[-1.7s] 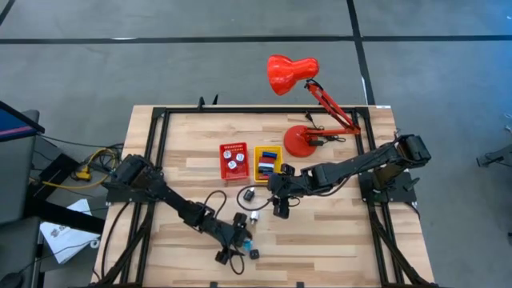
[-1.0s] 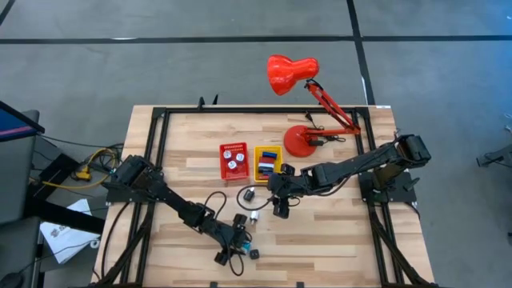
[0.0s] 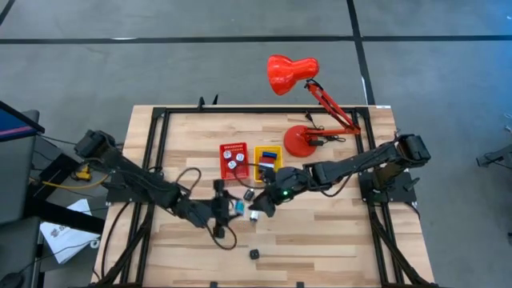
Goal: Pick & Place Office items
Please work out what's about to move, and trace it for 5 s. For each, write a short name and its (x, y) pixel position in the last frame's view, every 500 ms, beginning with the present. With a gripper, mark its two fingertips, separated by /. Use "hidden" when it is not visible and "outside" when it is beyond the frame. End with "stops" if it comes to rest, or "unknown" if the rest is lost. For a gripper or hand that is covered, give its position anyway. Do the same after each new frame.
blue USB charger: (239, 207) (236, 187) (233, 167) (231, 158) (231, 157) (230, 155) (229, 153) (227, 152) (227, 152) (228, 152) (229, 158)
robot's left gripper: (243, 201)/(243, 214) (227, 160)/(233, 172) (231, 151)/(237, 162) (231, 151)/(237, 162) (231, 151)/(237, 162) (231, 150)/(238, 160) (228, 146)/(235, 157) stops
robot's right gripper: (249, 206)/(253, 200) (237, 166)/(242, 163) (235, 157)/(240, 154) (235, 156)/(240, 152) (234, 156)/(240, 152) (223, 162)/(229, 157) (225, 155)/(231, 152) (226, 152)/(230, 150) (226, 154)/(230, 152) stops

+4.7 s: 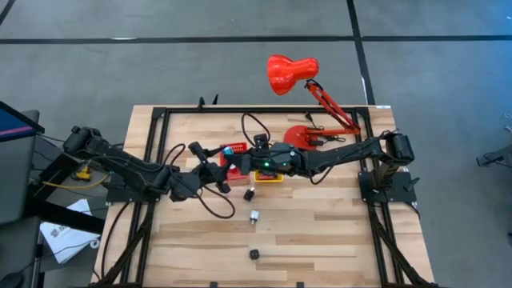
blue USB charger: (228, 152) (230, 163) (232, 173) (234, 184) (236, 198) (237, 202) (236, 202) (237, 200) (227, 185) (231, 169) (233, 166)
robot's left gripper: (227, 145)/(234, 156) (227, 146)/(234, 157) (210, 146)/(221, 168) (223, 175)/(224, 203) (239, 188)/(236, 214) (241, 192)/(238, 213) (242, 193)/(240, 205) (242, 194)/(241, 204) (230, 185)/(230, 194) (232, 163)/(235, 169) (235, 167)/(237, 173)
robot's right gripper: (225, 156)/(229, 155) (225, 155)/(228, 154) (224, 162)/(226, 160) (235, 188)/(234, 186) (239, 204)/(238, 203) (239, 205)/(238, 204) (238, 205)/(238, 204) (236, 199)/(234, 196) (238, 163)/(239, 154) (247, 175)/(251, 162) (249, 173)/(256, 160)

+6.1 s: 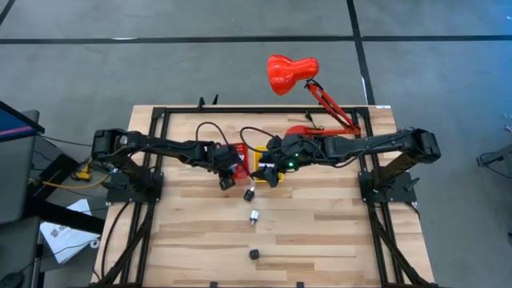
robot's left gripper: (229, 167)/(232, 173) (229, 167)/(231, 174) (229, 167)/(232, 174) (230, 169)/(233, 176) (231, 168)/(234, 176) (229, 163)/(232, 172) (225, 160)/(229, 174) (212, 174)/(213, 190) stops
robot's right gripper: (252, 174)/(259, 162) (252, 175)/(259, 162) (253, 175)/(260, 163) (253, 175)/(260, 163) (254, 176)/(261, 163) (259, 180)/(267, 166) (257, 214)/(258, 196) (261, 223)/(254, 205) (261, 219)/(253, 203) (258, 221)/(248, 207) (261, 223)/(250, 210)

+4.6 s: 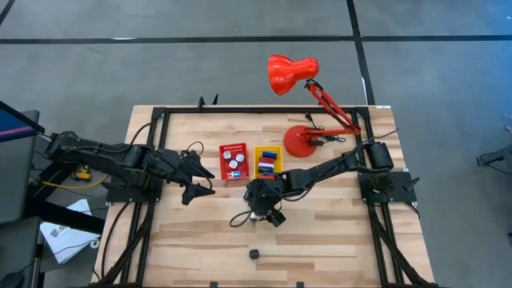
white USB charger: (254, 216) (254, 216) hidden hidden (249, 191) (243, 191) (240, 189) (238, 186) (239, 184) (234, 192) (223, 166)
robot's left gripper: (215, 178)/(215, 192) (215, 174)/(216, 189) (217, 175)/(218, 189) (217, 175)/(218, 189) (230, 165)/(228, 185) (244, 177)/(239, 198) (244, 178)/(241, 197) (243, 183)/(241, 192) (243, 182)/(242, 191) (237, 188)/(236, 196) (221, 163)/(224, 170)
robot's right gripper: (259, 221)/(249, 207) (260, 223)/(250, 210) (258, 223)/(251, 214) (257, 220)/(253, 214) (250, 196)/(248, 193) (244, 197)/(243, 196) (237, 194)/(237, 194) (235, 191)/(235, 191) (237, 188)/(231, 181) (240, 170)/(242, 162) (234, 162)/(240, 144)

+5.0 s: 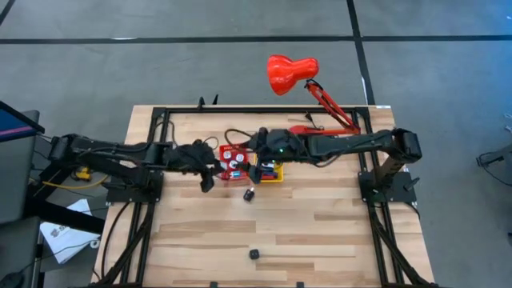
white USB charger: (223, 166) (232, 161) hidden hidden hidden hidden hidden hidden hidden (236, 153) (236, 153)
robot's left gripper: (221, 163)/(224, 170) (230, 161)/(232, 167) (234, 147)/(237, 152) (233, 147)/(236, 153) (232, 148)/(235, 153) (232, 149)/(235, 155) (232, 150)/(235, 156) (235, 151)/(238, 158) (234, 151)/(238, 158) (233, 137)/(237, 145) (227, 158)/(228, 169)
robot's right gripper: (234, 162)/(240, 144) (244, 166)/(250, 145) (258, 161)/(264, 141) (254, 165)/(260, 146) (252, 167)/(259, 149) (252, 167)/(259, 149) (252, 167)/(259, 149) (253, 167)/(259, 149) (253, 167)/(259, 149) (255, 169)/(261, 152) (255, 202)/(259, 183)

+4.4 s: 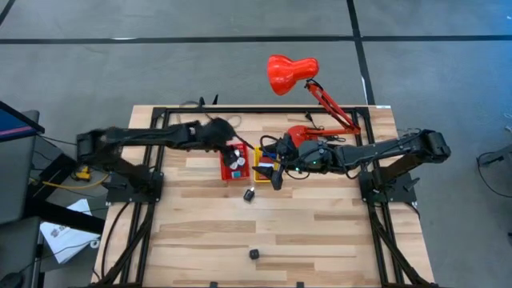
black cube charger: (254, 254) (254, 254) (254, 254) (254, 254) (254, 254) (254, 254) (254, 254) (252, 243) (247, 199) (244, 181) (243, 186)
robot's left gripper: (233, 141)/(237, 148) (227, 152)/(229, 163) (227, 182)/(225, 193) (223, 196)/(220, 207) (222, 197)/(219, 208) (220, 203)/(216, 214) (220, 202)/(217, 213) (220, 202)/(217, 213) (229, 182)/(229, 195) (244, 177)/(245, 189) (244, 184)/(243, 195)
robot's right gripper: (253, 167)/(259, 150) (257, 196)/(261, 177) (255, 221)/(257, 200) (259, 244)/(258, 223) (253, 257)/(251, 238) (255, 261)/(252, 243) (256, 258)/(254, 249) (253, 252)/(253, 243) (250, 193)/(252, 185) (246, 186)/(247, 178) (244, 189)/(245, 182)

